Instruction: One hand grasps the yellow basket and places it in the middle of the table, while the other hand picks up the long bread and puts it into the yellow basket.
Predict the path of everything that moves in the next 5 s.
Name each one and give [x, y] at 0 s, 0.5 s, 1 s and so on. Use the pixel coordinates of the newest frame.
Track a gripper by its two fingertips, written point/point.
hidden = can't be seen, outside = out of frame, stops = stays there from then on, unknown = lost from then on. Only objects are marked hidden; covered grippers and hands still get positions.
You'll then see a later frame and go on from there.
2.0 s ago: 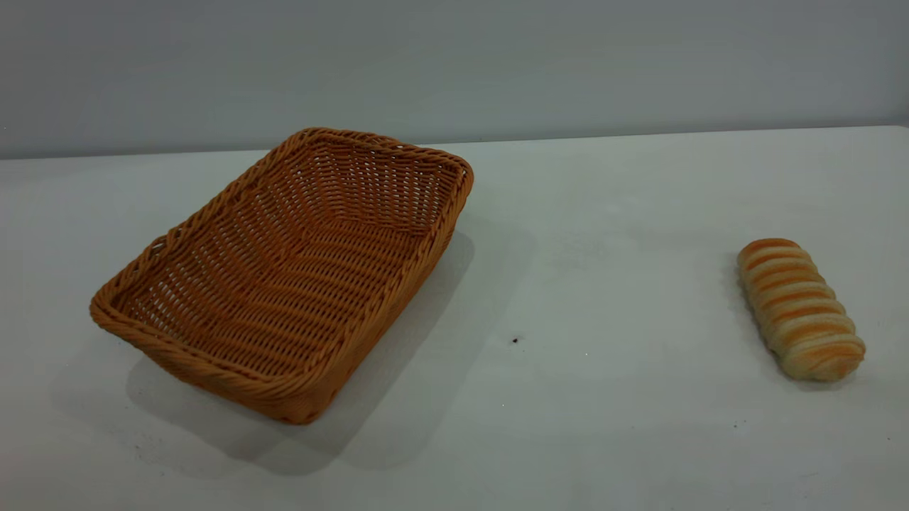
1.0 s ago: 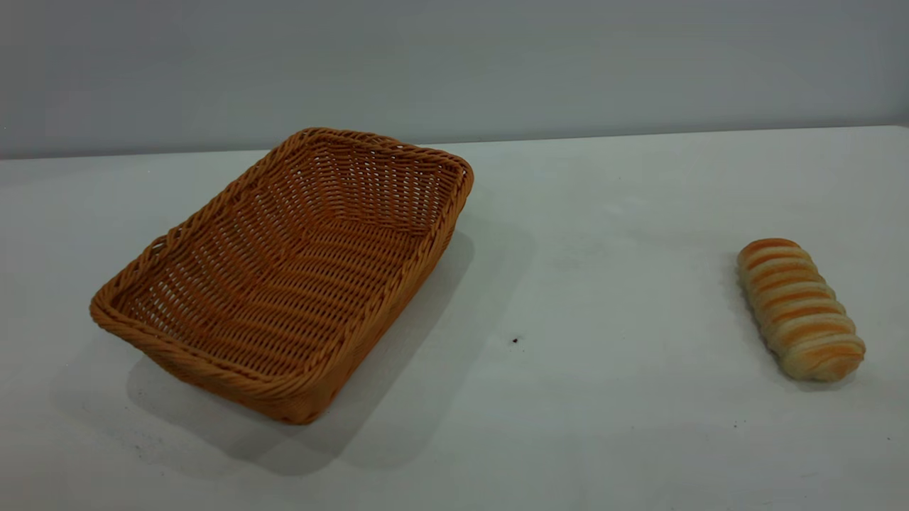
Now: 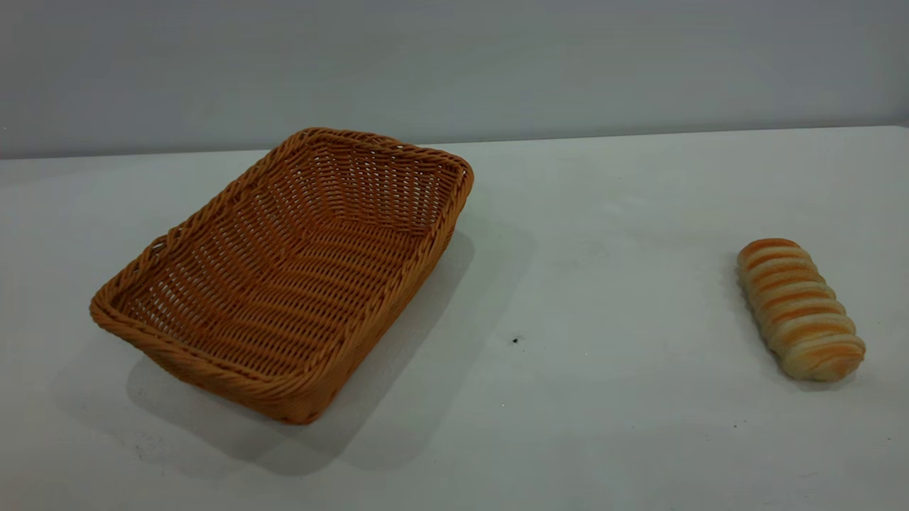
robot's left gripper: outside outside outside outside outside [40, 353]/[105, 308] [130, 336]/[187, 286] [148, 353]/[203, 303] [150, 354]/[205, 303] [149, 353]/[201, 302] [146, 371]/[197, 322]

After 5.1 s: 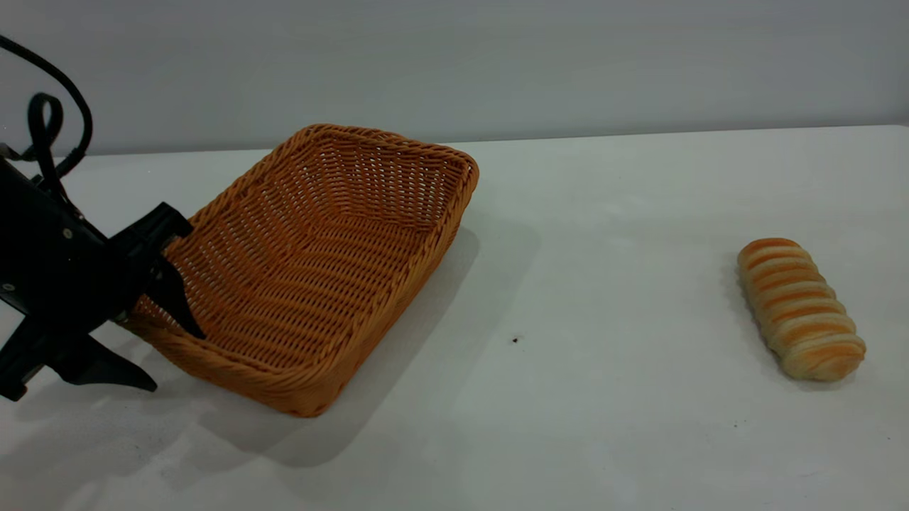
yellow-brown wicker basket: [297, 270] [330, 286] [365, 267] [420, 273] [452, 305] [455, 311] stops
robot's left gripper: [147, 381]/[197, 332] [165, 356]/[175, 345] [203, 272]/[213, 264] [236, 273]/[247, 268] [293, 275]/[303, 271] [291, 271]/[342, 254] [260, 254]/[313, 251] [230, 164]/[282, 166] [182, 25]/[240, 22] outside outside
robot's right gripper: outside outside outside outside outside outside [842, 179]/outside [788, 258]/[858, 241] [776, 291]/[840, 273] [784, 315]/[846, 299] [799, 327]/[819, 321]

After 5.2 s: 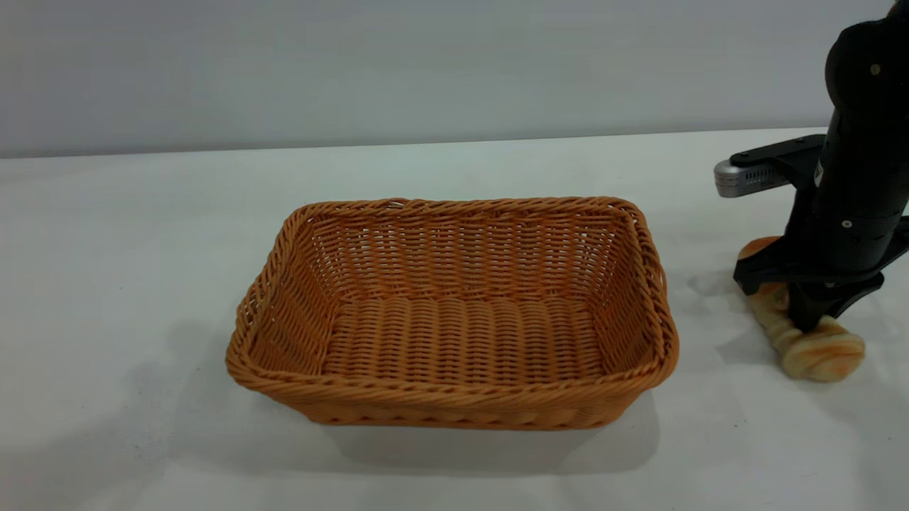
long striped bread: [800, 309] [805, 180] [644, 160] [564, 237] [552, 292] [551, 312] stops
robot's right gripper: [811, 324]/[818, 322] [830, 178]/[837, 176] [647, 160]/[653, 156] [563, 266]/[577, 255] [543, 274]/[583, 240] [571, 160]/[608, 130] outside outside outside outside outside

